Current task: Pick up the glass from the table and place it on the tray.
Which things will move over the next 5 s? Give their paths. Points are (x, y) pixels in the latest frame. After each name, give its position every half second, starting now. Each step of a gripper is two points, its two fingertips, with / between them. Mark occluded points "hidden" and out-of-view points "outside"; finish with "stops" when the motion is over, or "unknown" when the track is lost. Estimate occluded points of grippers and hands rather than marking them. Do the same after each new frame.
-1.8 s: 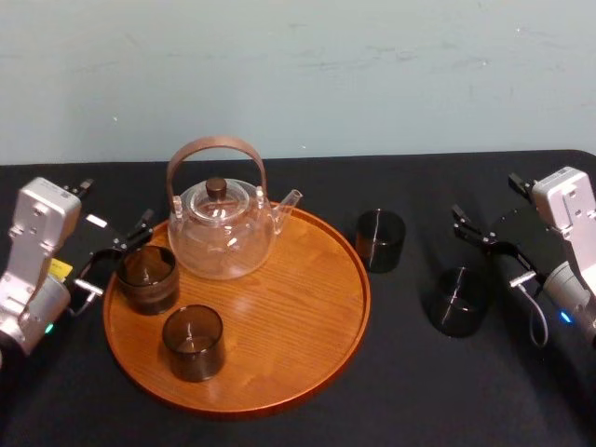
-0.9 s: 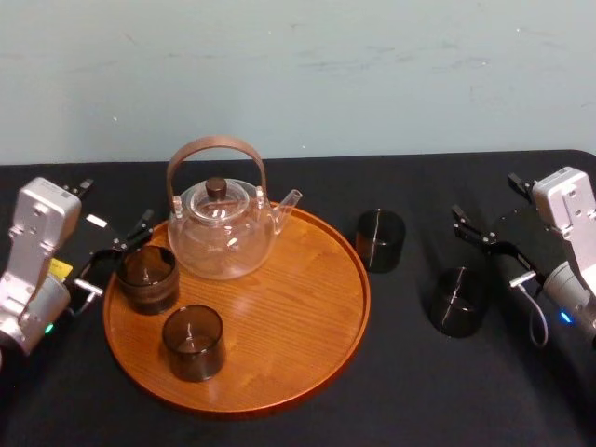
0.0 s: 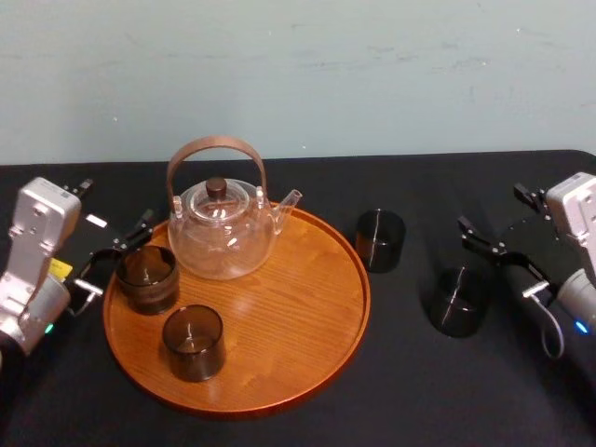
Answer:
robot's right gripper: (466, 217)/(518, 188) (484, 230)/(537, 200) (496, 260)/(547, 227) (490, 297)/(536, 258) (475, 320)/(518, 280) (466, 324)/(509, 288) (460, 321)/(502, 287) (449, 310)/(490, 277) (442, 304)/(483, 273) stops

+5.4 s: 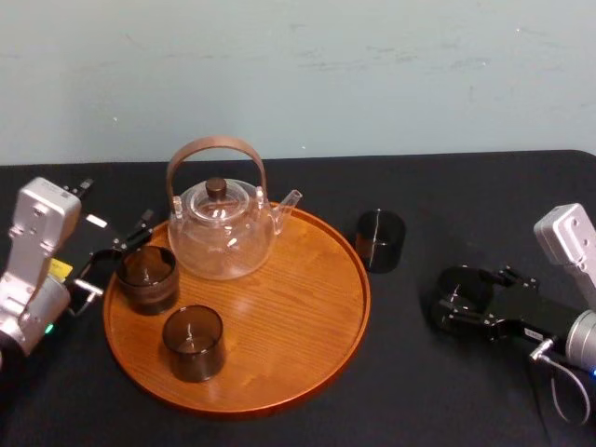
smoky glass cup: (461, 300) (448, 264) (391, 260) (348, 273) (313, 298) (306, 311) (305, 321) (304, 331) stops
robot's right gripper: (444, 300)/(482, 272) (427, 268)/(463, 236) (371, 259)/(405, 222) (318, 280)/(348, 239) (293, 307)/(320, 263) (290, 323)/(316, 280) (289, 333)/(314, 290) (291, 338)/(316, 295) (290, 340)/(317, 293) (290, 340)/(318, 293) (304, 342)/(331, 295)

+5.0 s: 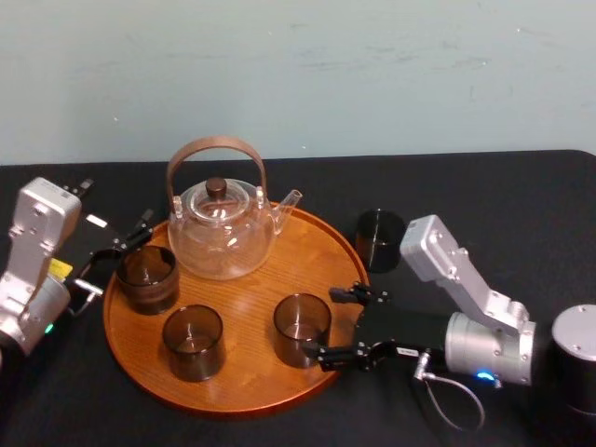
robot's right gripper: (304, 342)/(331, 295) (359, 341)/(387, 294) (417, 308)/(450, 269) (419, 276)/(456, 246) (406, 258)/(445, 232) (390, 249)/(429, 222) (376, 244)/(414, 218) (366, 243)/(403, 217) (360, 242)/(396, 216) stops

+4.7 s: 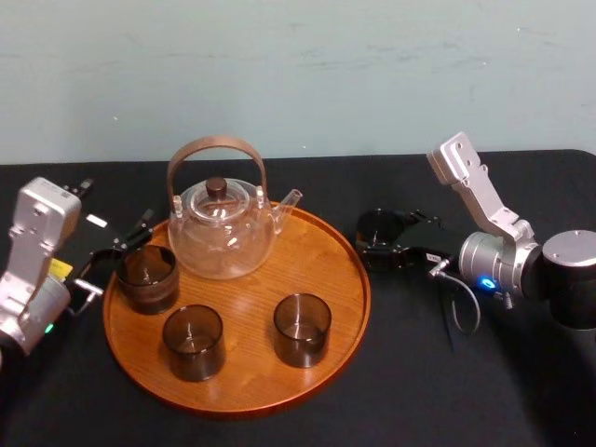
smoky glass cup: (380, 240) (380, 240) (382, 232) (382, 202) (363, 189) (344, 201) (332, 218) (320, 235) (318, 240) (318, 244) (319, 246)
robot's right gripper: (359, 242)/(396, 217) (361, 241)/(394, 218) (364, 237)/(397, 213) (366, 200)/(401, 174) (347, 186)/(381, 156) (310, 211)/(342, 178) (302, 233)/(332, 199) (302, 241)/(331, 208) (300, 247)/(329, 214) (301, 252)/(330, 219) (302, 254)/(331, 221)

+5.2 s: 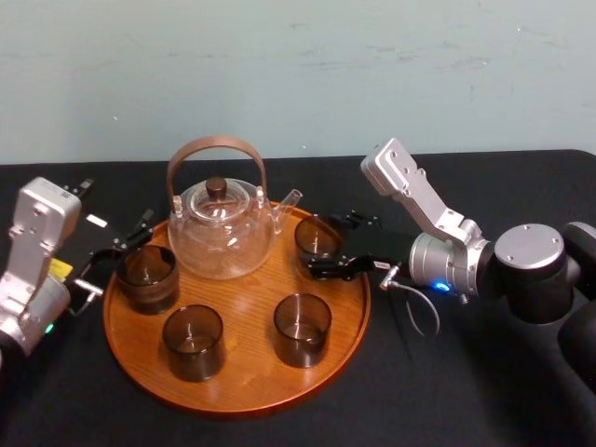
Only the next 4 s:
robot's right gripper: (302, 253)/(331, 221) (301, 255)/(332, 219) (301, 255)/(333, 218) (304, 253)/(336, 217) (337, 248)/(371, 213) (382, 248)/(418, 212) (435, 211)/(480, 183) (436, 201)/(484, 178) (426, 208)/(474, 185)

